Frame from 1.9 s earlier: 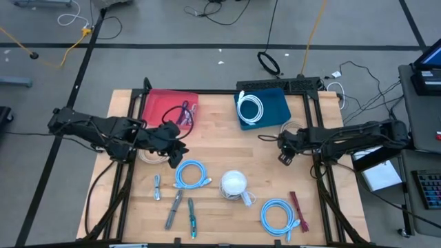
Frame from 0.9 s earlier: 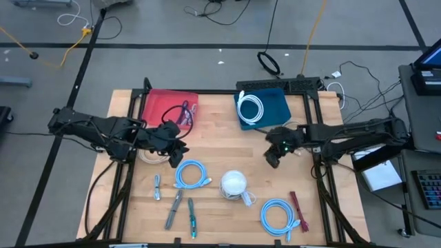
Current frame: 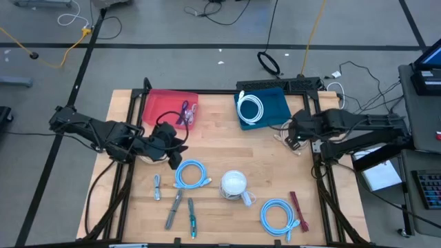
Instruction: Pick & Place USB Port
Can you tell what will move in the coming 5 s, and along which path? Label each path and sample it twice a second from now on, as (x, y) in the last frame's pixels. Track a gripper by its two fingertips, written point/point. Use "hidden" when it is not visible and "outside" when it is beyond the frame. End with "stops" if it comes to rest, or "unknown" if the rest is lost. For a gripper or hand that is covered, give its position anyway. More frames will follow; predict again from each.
beige coiled cable: (292, 137) (292, 137) (292, 137) (292, 137) (292, 137) (292, 138) (276, 120) (261, 87) (257, 93) (258, 105) (261, 110)
robot's left gripper: (186, 142)/(189, 147) (185, 143)/(189, 148) (185, 144)/(188, 149) (184, 145)/(188, 150) (184, 146)/(188, 151) (185, 147)/(188, 152) (184, 147)/(188, 152) (185, 146)/(188, 151) (183, 154)/(186, 159) stops
robot's right gripper: (300, 130)/(300, 130) (292, 148)/(297, 143) (288, 148)/(295, 143) (285, 144)/(291, 138) (284, 149)/(291, 144) (286, 151)/(287, 150) (272, 135)/(273, 134) (252, 98)/(253, 97) (254, 108)/(254, 107) (256, 124)/(256, 122) (255, 121)/(257, 115)

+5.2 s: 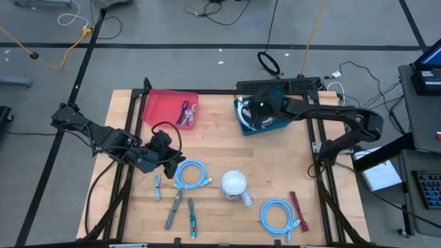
robot's left gripper: (183, 154)/(186, 158) (183, 151)/(187, 156) (184, 148)/(188, 153) (184, 151)/(187, 156) (183, 152)/(187, 156) (183, 152)/(187, 157) (183, 153)/(187, 157) (185, 150)/(188, 154) (195, 161)/(198, 164) (219, 187)/(222, 190) (219, 189)/(222, 192)
robot's right gripper: (249, 111)/(253, 103) (255, 131)/(256, 129) (252, 146)/(252, 146) (248, 138)/(248, 138) (246, 129)/(246, 129) (249, 123)/(249, 123) (249, 125)/(249, 125) (261, 156)/(261, 156) (283, 201)/(283, 201) (294, 208)/(294, 208) (291, 206)/(291, 206)

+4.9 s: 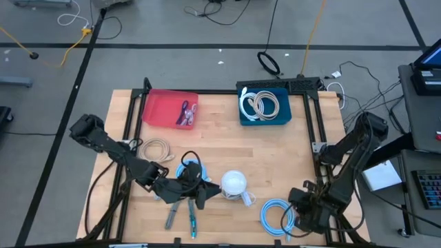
light blue coiled cable: (278, 218) (278, 218) (278, 218) (278, 218) (278, 218) (278, 218) (279, 212) (280, 183) (270, 124) (261, 101) (267, 103)
maroon bundled cable: (299, 211) (299, 211) (299, 211) (299, 211) (299, 211) (299, 211) (302, 209) (306, 206) stops
robot's left gripper: (220, 188)/(222, 192) (217, 191)/(219, 196) (211, 197)/(213, 201) (211, 197)/(213, 201) (211, 197)/(213, 201) (211, 197)/(213, 201) (211, 196)/(213, 200) (211, 194)/(213, 198) (215, 191)/(217, 195) (201, 167)/(203, 172) (187, 151)/(190, 155)
robot's right gripper: (295, 206)/(295, 206) (283, 207)/(284, 205) (280, 200)/(283, 192) (280, 205)/(284, 193) (280, 208)/(283, 195) (282, 207)/(284, 196) (282, 205)/(282, 204) (291, 170)/(292, 170) (282, 114)/(283, 114) (276, 93)/(276, 93) (277, 95)/(277, 95)

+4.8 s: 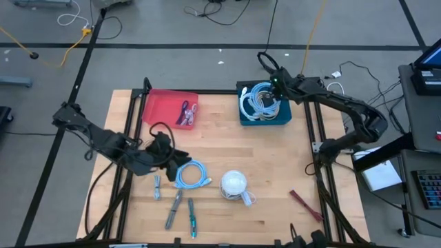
robot's right gripper: (277, 92)/(277, 92) (280, 100)/(281, 100) (279, 102)/(287, 98) (266, 79)/(274, 76) (284, 138)/(286, 132) (298, 157)/(282, 152) (309, 200)/(313, 192) (307, 213)/(313, 205) (306, 207)/(312, 198) (311, 212)/(317, 204) (310, 210)/(316, 203)

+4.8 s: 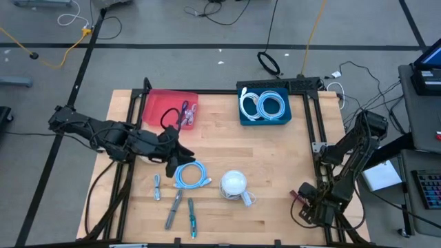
maroon bundled cable: (307, 205) (304, 201) (300, 198) (268, 160) (244, 131) (230, 128) (220, 131) (220, 131) (216, 126) (197, 116) (174, 103)
robot's left gripper: (195, 155)/(196, 160) (195, 155)/(196, 160) (195, 152)/(197, 156) (202, 137)/(203, 141) (205, 124)/(206, 129) (225, 124)/(224, 129) (224, 127)/(223, 131) (224, 132)/(224, 132) (220, 125)/(220, 125) (196, 107)/(196, 107) (174, 93)/(174, 93)
robot's right gripper: (310, 212)/(317, 204) (310, 206)/(314, 201) (301, 198)/(301, 197) (269, 168)/(270, 168) (246, 130)/(247, 129) (221, 134)/(221, 134) (216, 136)/(216, 135) (216, 135)/(216, 135) (215, 132)/(216, 131) (217, 130)/(217, 123) (218, 138)/(218, 129)

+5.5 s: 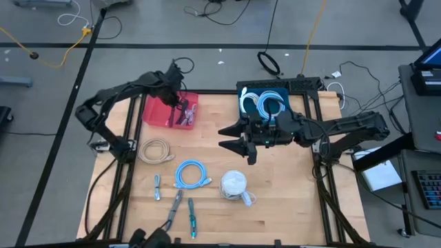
maroon bundled cable: (172, 110) (174, 110) (176, 110) (174, 112) (165, 117) (163, 121) (164, 118) (164, 115) stops
red bin: (170, 109) (170, 109) (170, 109) (170, 109) (169, 114) (168, 118) (168, 115) (168, 112) stops
purple bundled cable: (183, 113) (183, 113) (183, 113) (183, 113) (181, 118) (178, 124) (179, 120) (179, 117) stops
pink bundled cable: (189, 115) (189, 115) (189, 115) (189, 115) (187, 121) (185, 127) (185, 123) (186, 119) stops
robot's left gripper: (176, 104)/(176, 104) (176, 101)/(176, 101) (173, 100)/(177, 102) (176, 113)/(176, 113) (167, 128)/(168, 128) (180, 116)/(180, 116) (170, 146)/(170, 146) (174, 140)/(174, 140) (178, 133)/(178, 133) (175, 146)/(175, 146) (150, 149)/(151, 152)

